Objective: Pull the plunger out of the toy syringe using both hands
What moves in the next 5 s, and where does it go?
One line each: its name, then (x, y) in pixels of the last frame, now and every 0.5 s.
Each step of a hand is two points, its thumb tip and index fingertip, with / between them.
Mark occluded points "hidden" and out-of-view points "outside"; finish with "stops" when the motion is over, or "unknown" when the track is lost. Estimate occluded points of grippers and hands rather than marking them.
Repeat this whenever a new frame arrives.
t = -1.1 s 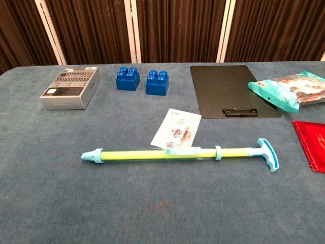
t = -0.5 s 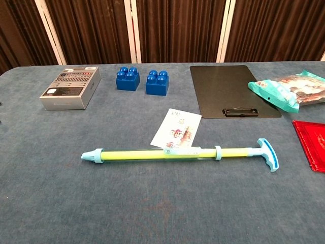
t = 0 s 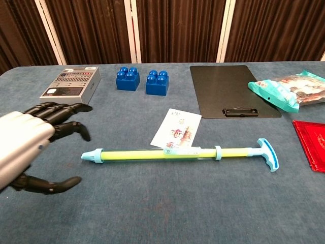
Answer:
blue and yellow toy syringe: (180, 154) (180, 154) (180, 154) (181, 150) (182, 147) (187, 154) (196, 163) (201, 165) (205, 166) (207, 165) (204, 156)
left robot hand: (81, 179)/(89, 141) (119, 173)/(123, 142) (122, 165)/(121, 143) (125, 165)/(121, 148) (132, 165)/(124, 152) (135, 174)/(128, 160) (141, 181)/(133, 166) (146, 185)/(138, 169) (152, 187)/(143, 171) (153, 187)/(144, 170) (144, 182)/(135, 165)
right robot hand: outside outside outside outside outside (313, 179)/(303, 156) (263, 171)/(252, 149) (249, 170)/(241, 151) (250, 165)/(247, 152) (263, 161)/(263, 151) (283, 145)/(290, 134)

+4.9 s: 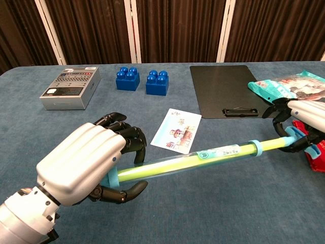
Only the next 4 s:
blue and yellow toy syringe: (205, 159) (201, 148) (196, 140) (188, 136) (180, 128) (173, 124) (179, 130) (187, 162) (186, 156)
left robot hand: (147, 182)/(138, 166) (131, 178)/(124, 160) (112, 176)/(106, 157) (94, 175)/(88, 157) (74, 175)/(71, 158) (53, 172)/(52, 156) (60, 169)/(59, 154) (56, 171)/(72, 133) (18, 165)/(30, 110)
right robot hand: (279, 148)/(286, 138) (297, 131)/(305, 120) (310, 115)/(319, 104) (316, 102)/(324, 90) (315, 87)/(324, 74) (315, 84)/(324, 72) (315, 103)/(324, 88) (324, 132)/(324, 98) outside

